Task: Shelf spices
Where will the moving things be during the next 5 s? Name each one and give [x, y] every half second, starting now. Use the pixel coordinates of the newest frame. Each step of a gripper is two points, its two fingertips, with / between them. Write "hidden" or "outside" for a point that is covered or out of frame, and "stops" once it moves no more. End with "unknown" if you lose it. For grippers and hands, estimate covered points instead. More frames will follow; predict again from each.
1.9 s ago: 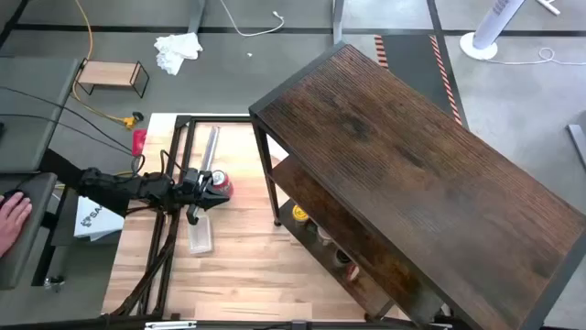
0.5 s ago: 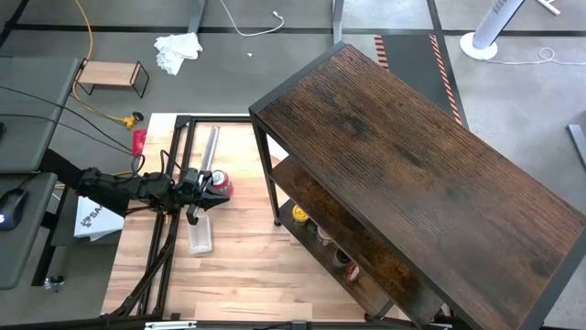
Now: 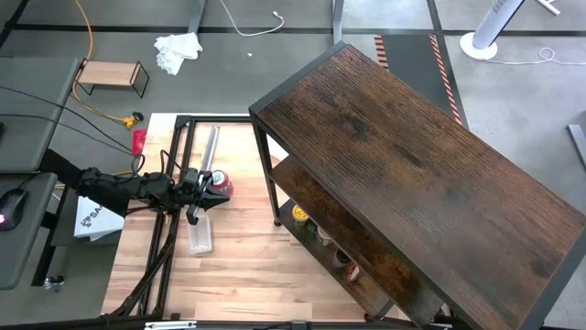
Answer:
dark wooden three-tier shelf: [403, 190] [403, 190] [403, 190] [403, 190] [403, 190] [403, 190] [403, 190] [403, 190] [407, 186] [398, 175] [388, 164]
yellow-lidded spice jar: [300, 215] [300, 215] [300, 215] [300, 215] [300, 215] [300, 215] [300, 215] [300, 215] [304, 210] [302, 198] [299, 186]
orange-brown spice packet: [353, 272] [353, 272] [353, 272] [353, 272] [353, 272] [353, 272] [353, 272] [353, 272] [353, 269] [345, 259] [336, 250]
tan-lidded spice canister: [324, 236] [324, 236] [324, 236] [324, 236] [324, 236] [324, 236] [324, 236] [324, 236] [328, 230] [323, 220] [318, 209]
black-lidded spice jar: [342, 258] [342, 258] [342, 258] [342, 258] [342, 258] [342, 258] [342, 258] [342, 258] [343, 254] [336, 244] [330, 234]
dark green spice box: [311, 226] [311, 226] [311, 226] [311, 226] [311, 226] [311, 226] [311, 226] [311, 226] [315, 221] [311, 210] [308, 199]
robot's left gripper: [229, 200]/[229, 200] [229, 200]/[229, 200] [229, 200]/[229, 200] [229, 200]/[229, 200] [223, 172]/[223, 172] [233, 185]/[233, 185] [266, 219]/[266, 219] [276, 207]/[276, 207] [287, 196]/[287, 196] [283, 168]/[283, 168] [279, 155]/[279, 155]
robot's right gripper: [368, 182]/[368, 182] [368, 182]/[368, 182] [374, 170]/[374, 170] [398, 172]/[398, 172] [406, 155]/[406, 155] [409, 183]/[409, 183] [411, 181]/[411, 181] [411, 174]/[411, 174] [412, 179]/[412, 179] [413, 195]/[413, 195] [428, 224]/[428, 224]

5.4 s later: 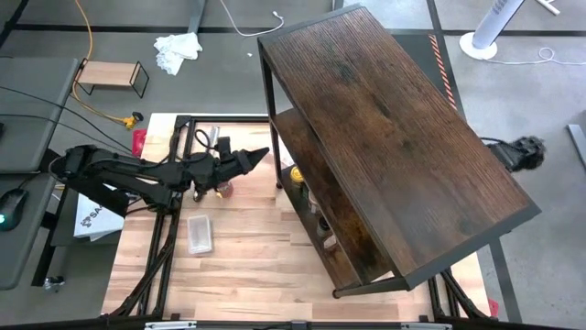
dark wooden three-tier shelf: [380, 156] [380, 156] [370, 147] [347, 121] [334, 103] [331, 95] [331, 92] [331, 90] stops
yellow-lidded spice jar: [298, 177] [298, 177] [292, 174] [279, 162] [271, 153] [269, 149] stops
orange-brown spice packet: [330, 242] [330, 242] [326, 238] [322, 217] [323, 197] [327, 185] [328, 182] [330, 179] stops
tan-lidded spice canister: [314, 201] [314, 201] [310, 196] [301, 180] [296, 165] [296, 157] [296, 155] stops
black-lidded spice jar: [324, 225] [324, 225] [319, 221] [313, 203] [312, 185] [314, 175] [315, 172] [316, 170] stops
dark green spice box: [305, 190] [305, 190] [300, 186] [289, 171] [284, 158] [283, 153] stops
robot's left gripper: [268, 148]/[268, 148] [264, 147]/[264, 147] [269, 152]/[269, 152] [268, 167]/[268, 167] [246, 164]/[246, 164] [240, 159]/[240, 159] [240, 156]/[240, 156] [240, 156]/[240, 156] [241, 156]/[241, 156] [254, 165]/[254, 165] [263, 164]/[263, 164]
robot's right gripper: [435, 250]/[435, 250] [438, 284]/[438, 284] [398, 268]/[398, 268] [389, 211]/[389, 211] [389, 178]/[389, 178] [395, 152]/[395, 152] [402, 135]/[402, 135] [395, 153]/[395, 153] [392, 152]/[392, 152] [389, 151]/[389, 151] [397, 136]/[397, 136]

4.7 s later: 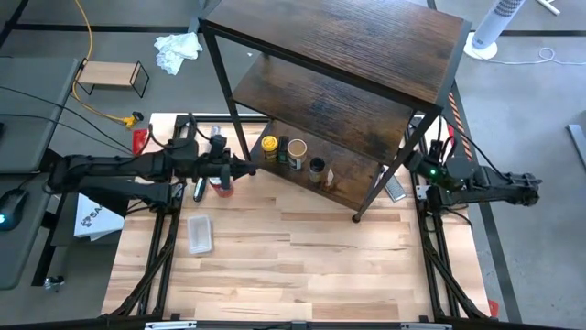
dark wooden three-tier shelf: [331, 90] [334, 86] [301, 93] [303, 90] [304, 87] [309, 80] [310, 78] [310, 78] [309, 78] [300, 78] [294, 79]
yellow-lidded spice jar: [269, 148] [272, 147] [250, 148] [251, 147] [252, 147] [258, 145] [259, 145] hidden hidden hidden hidden
orange-brown spice packet: [330, 179] [333, 174] [313, 181] [315, 177] [316, 173] [323, 166] [324, 165] [323, 165] [323, 165] [317, 164] [311, 164]
tan-lidded spice canister: [297, 153] [299, 150] [282, 153] [283, 151] [284, 150] [289, 146] [290, 145] [290, 145] [290, 144] [284, 142] [280, 141]
black-lidded spice jar: [316, 170] [320, 165] [299, 171] [300, 168] [302, 166] [309, 159] [310, 158] [310, 157] [310, 157] [303, 155] [298, 156]
dark green spice box: [283, 150] [286, 148] [266, 150] [266, 149] [267, 148] [272, 145] [273, 145] hidden hidden hidden hidden
robot's left gripper: [259, 167]/[259, 167] [263, 163]/[263, 163] [263, 167]/[263, 167] [263, 168]/[263, 168] [262, 167]/[262, 167] [267, 164]/[267, 164] [268, 171]/[270, 176] [264, 156]/[273, 167] [263, 138]/[274, 149] [249, 134]/[262, 144] [245, 126]/[259, 135]
robot's right gripper: [391, 147]/[391, 147] [401, 127]/[401, 127] [381, 144]/[381, 144] [371, 159]/[371, 159] [366, 145]/[366, 145] [378, 120]/[378, 120] [380, 141]/[380, 141] [378, 155]/[378, 155] stops

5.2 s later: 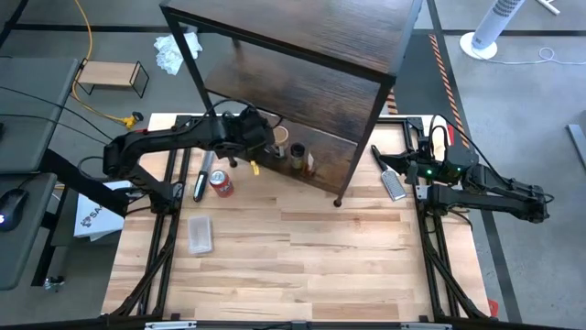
dark wooden three-tier shelf: [292, 79] [291, 79] [292, 79] [294, 77] [296, 75] [297, 74] [297, 74] [297, 74] [297, 74] [298, 72] [303, 69]
orange-brown spice packet: [309, 164] [308, 164] [309, 163] [311, 162] [313, 160] [314, 159] [314, 159] [314, 159] [314, 159] [316, 157] [321, 148]
black-lidded spice jar: [297, 156] [296, 156] [297, 155] [299, 154] [301, 153] [301, 152] [301, 152] [301, 152] [301, 152] [302, 150] [308, 143]
robot's left gripper: [246, 125]/[259, 135] [248, 127]/[260, 137] [252, 125]/[264, 136] [241, 121]/[251, 134] [244, 126]/[253, 139] [247, 130]/[256, 143] [250, 137]/[259, 151] [252, 138]/[260, 152] [244, 128]/[253, 143] [256, 150]/[264, 165] [263, 165]/[272, 181]
robot's right gripper: [378, 157]/[378, 157] [378, 157]/[378, 157] [376, 157]/[376, 157] [375, 158]/[375, 158] [374, 158]/[374, 158] [374, 158]/[374, 158] [372, 172]/[372, 172] [367, 196]/[367, 196] [350, 182]/[350, 182] [353, 170]/[353, 170] [360, 150]/[360, 150]

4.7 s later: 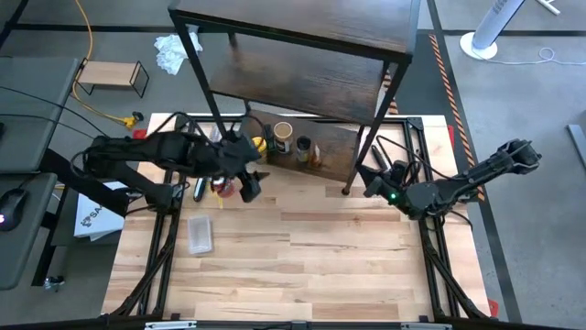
yellow-lidded spice jar: [259, 148] [268, 146] [272, 145] [272, 145] [272, 145] hidden hidden hidden hidden hidden hidden
orange-brown spice packet: [317, 155] [324, 144] [327, 139] [327, 139] [327, 139] hidden hidden hidden hidden [327, 139] [327, 139]
black-lidded spice jar: [303, 148] [311, 140] [314, 137] [314, 137] [314, 137] hidden hidden hidden hidden [314, 137] [314, 137]
robot's left gripper: [262, 159]/[269, 174] [260, 167]/[270, 183] [236, 173]/[248, 184] [225, 164]/[236, 174] [227, 172]/[235, 185] [227, 173]/[235, 185] [228, 173]/[236, 185] [228, 173]/[236, 185] [228, 173]/[235, 185] [228, 172]/[236, 186] [234, 179]/[242, 192]
robot's right gripper: [356, 162]/[356, 162] [368, 139]/[368, 139] [342, 161]/[342, 161] [274, 178]/[275, 174] [262, 155]/[274, 139] [264, 144]/[276, 131] [263, 146]/[274, 132] [263, 150]/[272, 137] [271, 167]/[276, 155] [289, 216]/[295, 204] [268, 215]/[271, 203]

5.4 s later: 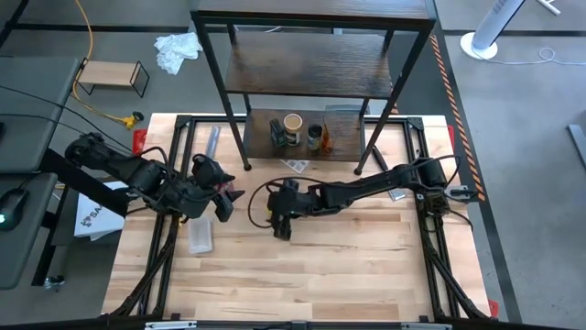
orange-brown spice packet: [327, 139] [327, 139] [327, 139] [327, 139] [327, 139] [328, 154] [324, 194] [318, 212] [319, 217] stops
robot's left gripper: [235, 178]/[244, 191] [235, 177]/[244, 190] [237, 171]/[247, 185] [243, 172]/[252, 186] [245, 170]/[253, 183] [247, 170]/[255, 184] [248, 168]/[255, 182] stops
robot's right gripper: [267, 222]/[270, 203] [277, 190]/[287, 169] [320, 139]/[343, 132] [324, 130]/[342, 125] [327, 132]/[338, 129] [329, 137]/[329, 136] [329, 191]/[329, 191] [312, 211]/[312, 211] [313, 217]/[313, 216] [311, 220]/[315, 212] [313, 194]/[319, 185]

